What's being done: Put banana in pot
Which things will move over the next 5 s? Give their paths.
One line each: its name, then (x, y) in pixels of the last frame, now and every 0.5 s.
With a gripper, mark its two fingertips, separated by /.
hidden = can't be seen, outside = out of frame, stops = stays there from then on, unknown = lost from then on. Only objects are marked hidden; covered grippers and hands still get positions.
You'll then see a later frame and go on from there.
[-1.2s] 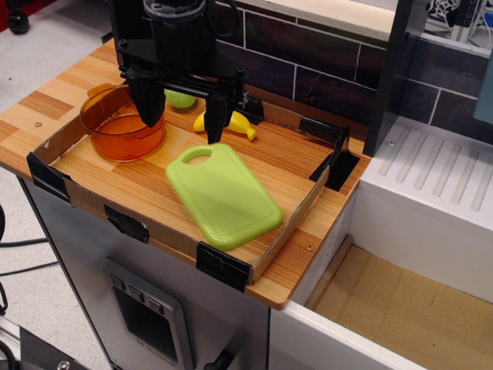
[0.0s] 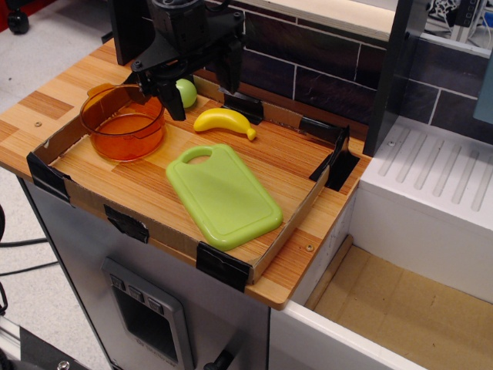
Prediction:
yellow toy banana: (224, 121) (224, 121) (224, 121) (224, 123) (224, 125) (218, 122) (185, 102) (153, 81) (128, 79) (116, 104) (112, 122)
black robot gripper: (180, 119)/(231, 92) (188, 117)/(218, 85) (195, 129)/(220, 98) (201, 132)/(223, 106) (208, 136)/(226, 113) (207, 135)/(223, 116) (175, 115)/(191, 96) (143, 95)/(160, 77) (118, 94)/(136, 76) (107, 116)/(127, 95) (112, 115)/(140, 87)

